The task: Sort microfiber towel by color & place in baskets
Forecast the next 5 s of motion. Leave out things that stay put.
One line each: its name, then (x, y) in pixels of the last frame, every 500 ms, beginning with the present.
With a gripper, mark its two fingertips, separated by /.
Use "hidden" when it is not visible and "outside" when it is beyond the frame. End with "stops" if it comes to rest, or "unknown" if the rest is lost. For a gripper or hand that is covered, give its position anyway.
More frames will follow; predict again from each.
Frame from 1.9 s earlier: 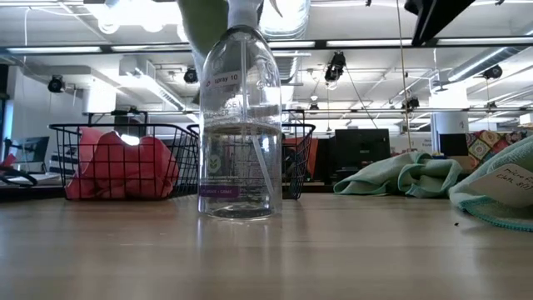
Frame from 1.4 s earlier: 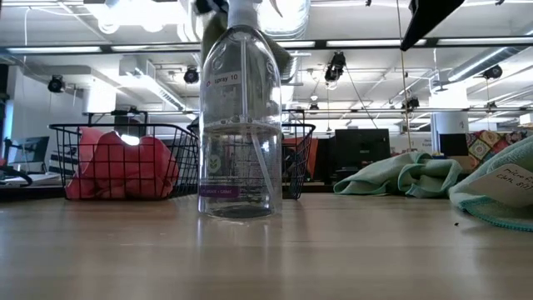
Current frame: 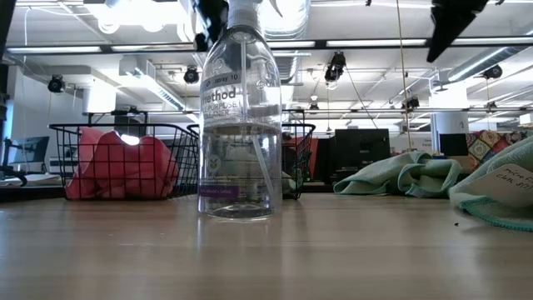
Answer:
robot's left gripper: (243, 60)/(247, 56) outside outside outside outside outside stops
robot's right gripper: (429, 59)/(430, 60) (434, 59)/(434, 60) (424, 58)/(430, 57) (431, 81)/(440, 81) (416, 99)/(424, 99) (392, 137)/(399, 139) (381, 150)/(388, 152) (384, 155)/(390, 155) (391, 155)/(395, 154) (403, 153)/(407, 153) (410, 167)/(415, 167)

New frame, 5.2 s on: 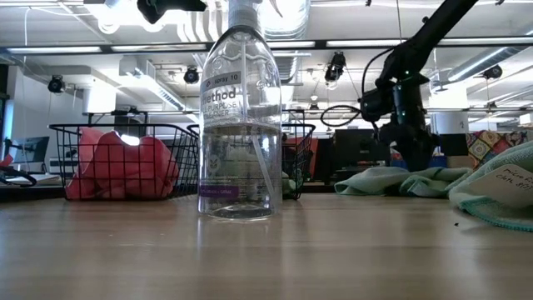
light green microfiber towel: (405, 182) (407, 182) (405, 182) (377, 169) (336, 132) (294, 95) (269, 82) (247, 75) (256, 86) (261, 110) (256, 151)
robot's left gripper: outside outside (211, 0)/outside (211, 0)/outside (211, 1)/outside (211, 1)/outside (211, 2)/outside (208, 6)/outside stops
robot's right gripper: (415, 175)/(420, 175) (421, 179)/(423, 179) (415, 176)/(415, 176) (365, 133)/(365, 133) (322, 74)/(322, 74) outside outside outside outside outside/(268, 1) (286, 14)/(289, 22)

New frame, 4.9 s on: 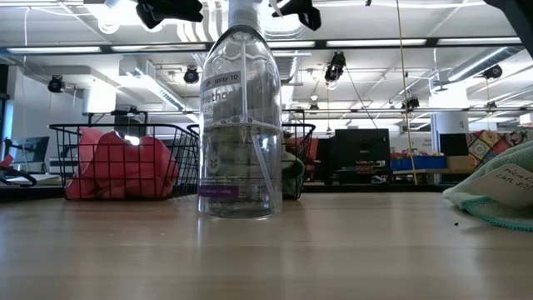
light green microfiber towel: (502, 179) (502, 179) (502, 179) (502, 179) (502, 179) (502, 184) (499, 189) (475, 186) (425, 167) (349, 107) (291, 80)
robot's left gripper: (206, 8)/(206, 0) (205, 6)/outside (204, 6)/outside (197, 3)/outside outside outside outside outside outside (197, 3)/outside (196, 4)/outside
robot's right gripper: (275, 6)/(277, 13) (332, 25)/(335, 31) (395, 64)/(397, 68) (440, 107)/(443, 110) (494, 129)/(499, 133) (526, 153)/(530, 156) outside (525, 196)/(525, 196) (410, 126)/(410, 126) (333, 38)/(333, 38) (293, 12)/(293, 12)

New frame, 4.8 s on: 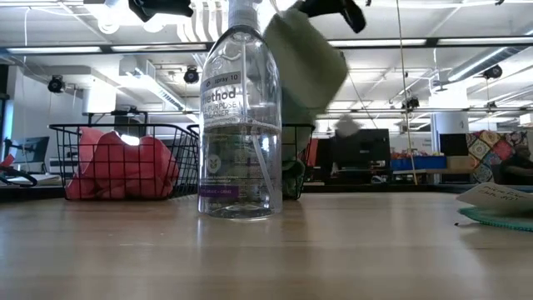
light green microfiber towel: (303, 71) (272, 93) (252, 110) (265, 115) (264, 119) (260, 128) (260, 135) stops
robot's left gripper: (197, 3)/outside (189, 6)/outside outside (178, 0)/outside (178, 0)/outside (178, 1)/outside (177, 1)/outside (177, 1)/outside outside outside outside
robot's right gripper: (303, 14)/(303, 14) (275, 32)/(275, 32) (263, 43)/(264, 44) (277, 61)/(277, 61) (277, 72)/(277, 72) (270, 79)/(270, 79) (271, 84)/(277, 90) (364, 89)/(370, 94) (417, 57)/(422, 65) outside outside

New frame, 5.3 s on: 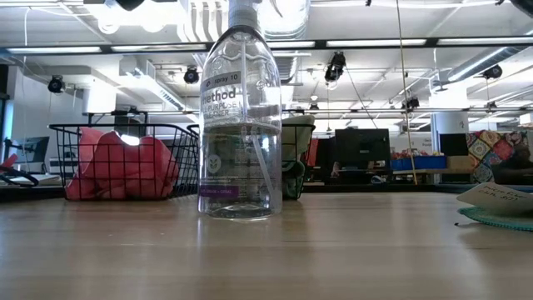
pink microfiber towel: hidden hidden hidden (528, 150) (449, 82) (343, 48) (248, 33) (203, 42) (161, 47) (159, 48) (165, 51)
robot's right gripper: outside outside outside outside (475, 18)/(475, 18) outside outside (220, 17)/(220, 17) (179, 12)/(179, 12) (182, 16)/(182, 16) (184, 22)/(184, 22)

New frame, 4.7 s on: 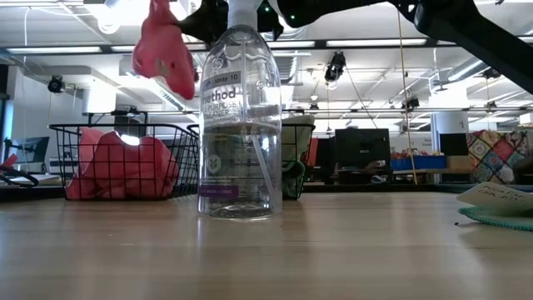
pink microfiber towel: (165, 50) (166, 52) (164, 95) (163, 138) (162, 156) stops
robot's right gripper: (184, 20)/(184, 20) (184, 21)/(185, 23) (183, 18)/(186, 28) (231, 92)/(236, 98) (302, 48)/(304, 53) (402, 39)/(401, 44) outside outside outside outside outside

